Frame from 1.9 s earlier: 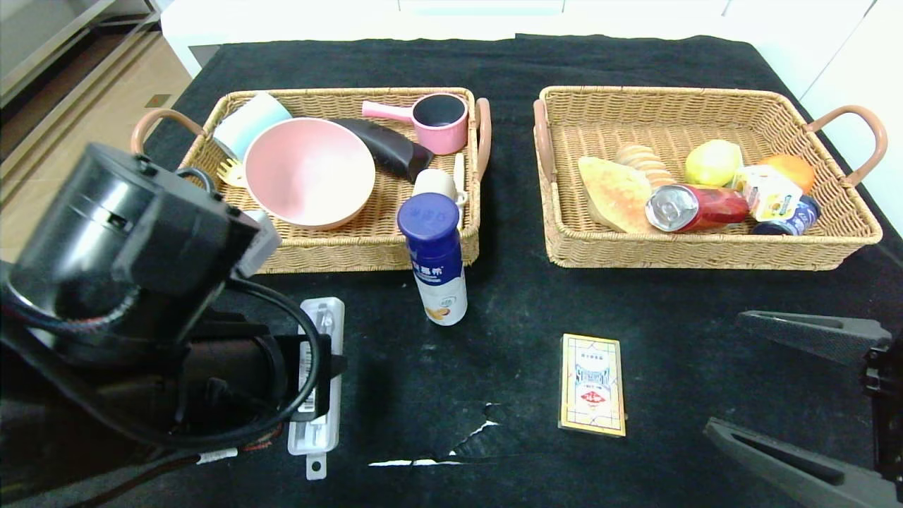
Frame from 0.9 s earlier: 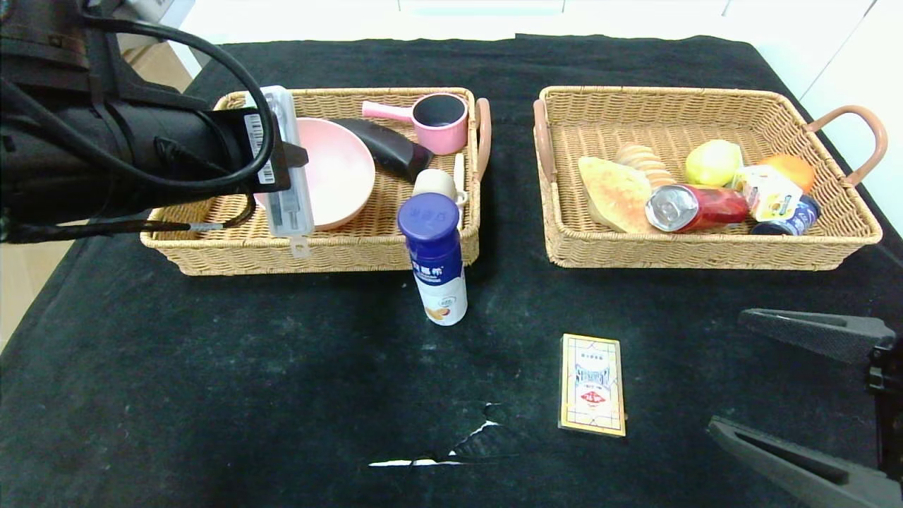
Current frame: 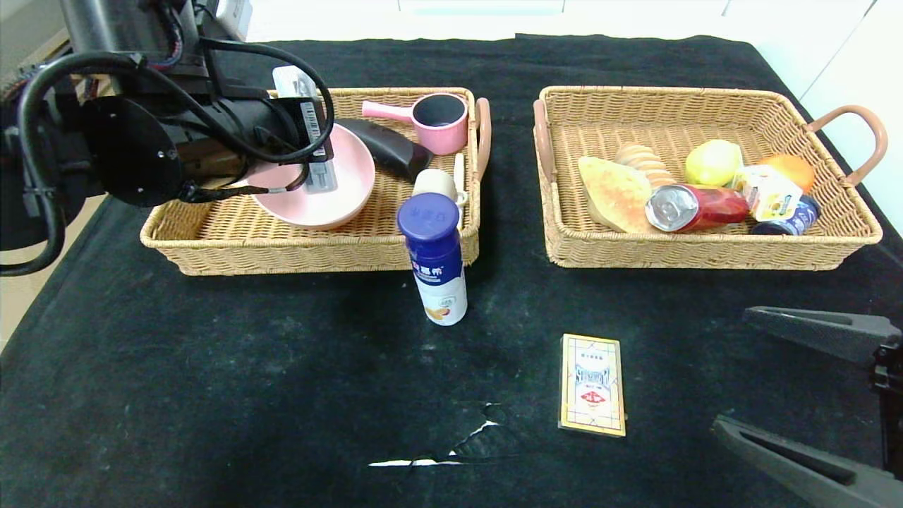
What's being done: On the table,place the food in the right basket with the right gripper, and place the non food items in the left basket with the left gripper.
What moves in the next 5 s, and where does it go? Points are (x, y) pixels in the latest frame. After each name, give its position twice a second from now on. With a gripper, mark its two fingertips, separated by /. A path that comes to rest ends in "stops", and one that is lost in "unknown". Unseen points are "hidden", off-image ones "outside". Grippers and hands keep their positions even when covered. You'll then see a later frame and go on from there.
clear plastic case: (306, 131) (362, 187) (366, 190) (367, 190) (367, 190) (367, 190) (367, 190) (367, 190) hidden hidden hidden
pink bowl: (312, 174) (333, 167) stops
left gripper: (327, 123)/(320, 128) (347, 132)/(324, 146) (354, 173)/(323, 182) (361, 216)/(322, 219) (382, 272)/(323, 258) (419, 329)/(339, 291) (449, 329)/(362, 287) (475, 301)/(388, 264) (484, 286)/(398, 253) (489, 275)/(404, 246) (476, 269)/(413, 248)

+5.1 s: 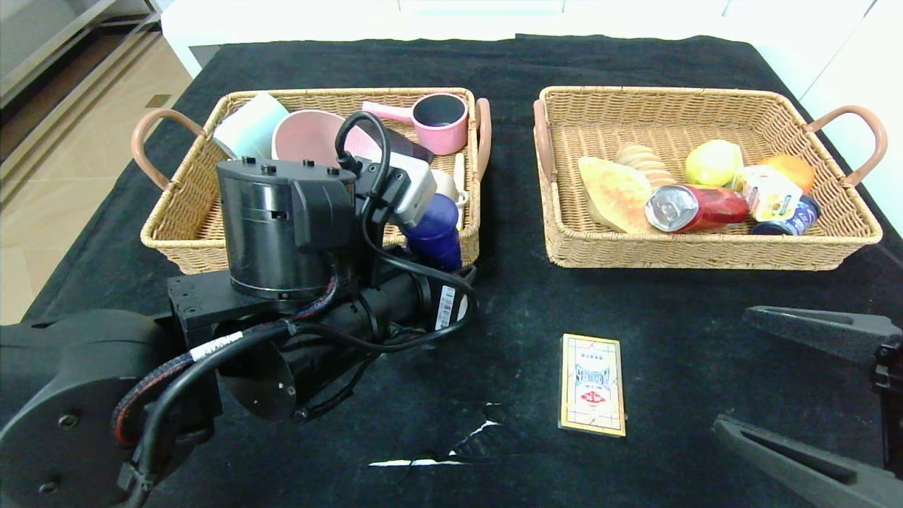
blue and white yogurt bottle: (435, 258) (431, 257) (458, 251) (504, 238) (608, 244) hidden hidden hidden hidden hidden hidden
left gripper: (474, 268)/(415, 248) (471, 265)/(412, 246) (503, 267)/(437, 243) (552, 259)/(478, 234) (659, 269)/(581, 241) (725, 308)/(655, 274) (747, 319)/(681, 285) (755, 316)/(691, 282) (763, 318)/(677, 276) (772, 316)/(668, 267) (774, 320)/(668, 270)
right gripper: (713, 421)/(744, 310) (713, 421)/(744, 310) (765, 391)/(796, 287) (831, 347)/(866, 251) outside outside outside outside outside outside outside

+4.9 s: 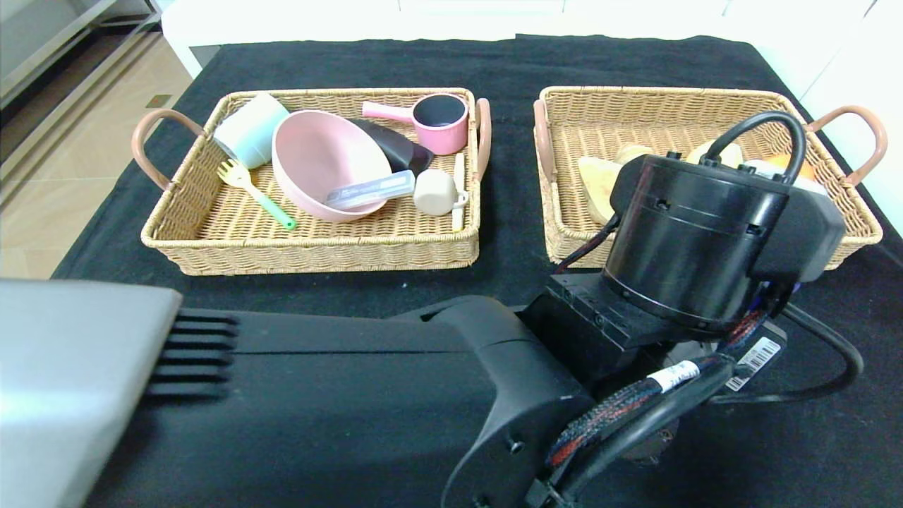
playing card box: hidden hidden hidden (593, 384) (593, 384) (593, 384) (593, 384) (591, 381) (589, 375) (588, 367) (587, 359)
left gripper: (776, 310)/(670, 261) (758, 349)/(653, 301) (705, 402)/(600, 359) (651, 402)/(553, 370) (644, 397)/(546, 371) (640, 395)/(547, 374) (629, 392)/(557, 377) (623, 388)/(559, 375) (622, 382)/(558, 369) (621, 374)/(556, 361) (621, 366)/(555, 352)

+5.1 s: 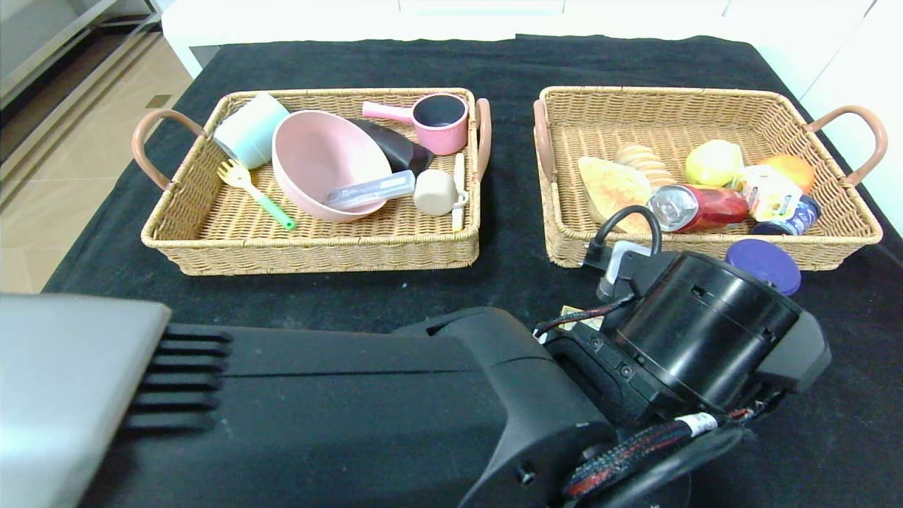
playing card box: (587, 358) hidden (459, 222) (416, 182) (388, 153) (386, 173) (391, 207) stops
left gripper: (621, 365)/(555, 351) (566, 301)/(498, 289) (507, 239)/(442, 231) (446, 181)/(386, 180) (418, 153)/(359, 153) (420, 156)/(354, 156) (438, 162)/(361, 155) (461, 205)/(382, 179) (480, 315)/(395, 261) (453, 377)/(377, 301) (444, 403)/(370, 322)

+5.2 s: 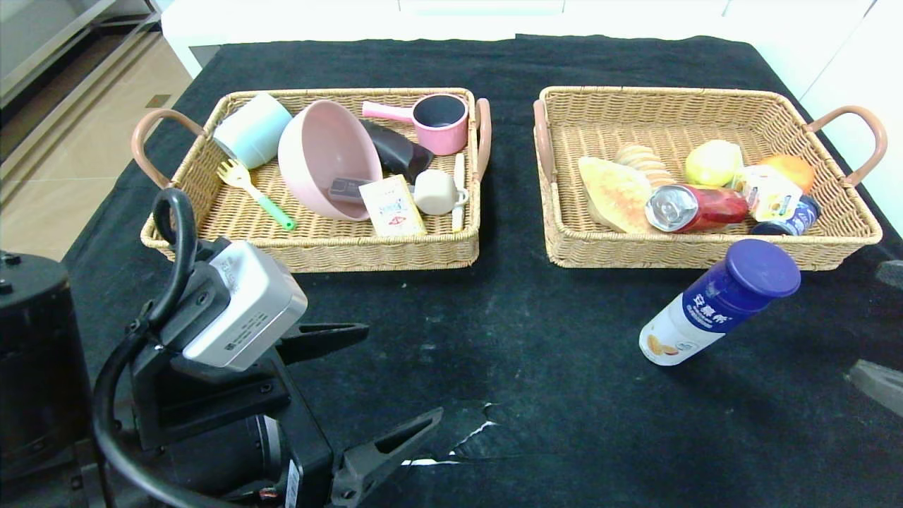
blue and white yogurt bottle: (720, 302) (720, 302) (720, 302) (720, 302) (719, 302) (717, 302) (717, 302) (751, 283) (753, 222) (746, 161) (670, 139)
left gripper: (443, 411)/(370, 329) (442, 414)/(370, 332) (443, 418)/(371, 336) (444, 421)/(372, 339) (445, 422)/(373, 340) (446, 425)/(375, 343) (447, 425)/(375, 343) (449, 430)/(379, 346) (449, 428)/(378, 345) (449, 425)/(377, 344) (456, 423)/(384, 343)
right gripper: (849, 368)/(878, 270) (767, 371)/(825, 295) (715, 339)/(799, 286) (675, 306)/(779, 272) (661, 306)/(759, 278) (674, 301)/(742, 281) (674, 301)/(742, 281) (704, 286)/(774, 266) (703, 224)/(773, 208) (695, 162)/(765, 149) (630, 139)/(696, 131)

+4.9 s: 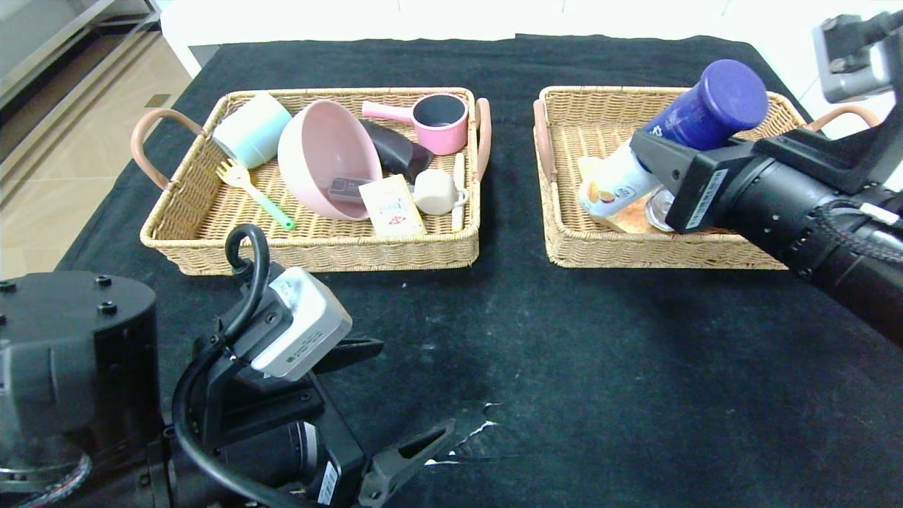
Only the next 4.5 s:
blue and white yogurt bottle: (673, 138) (652, 146) (636, 143) (605, 164) stops
left gripper: (456, 422)/(384, 343) (457, 429)/(388, 347) (457, 430)/(389, 349) (457, 430)/(389, 349) (448, 416)/(377, 340) (430, 396)/(354, 328) (293, 361)/(197, 305) outside outside outside
right gripper: (632, 138)/(698, 130) (616, 142)/(679, 135) (601, 140)/(663, 133) (586, 140)/(654, 127) (614, 164)/(694, 145) (649, 195)/(742, 168) (775, 285)/(864, 237) outside outside outside

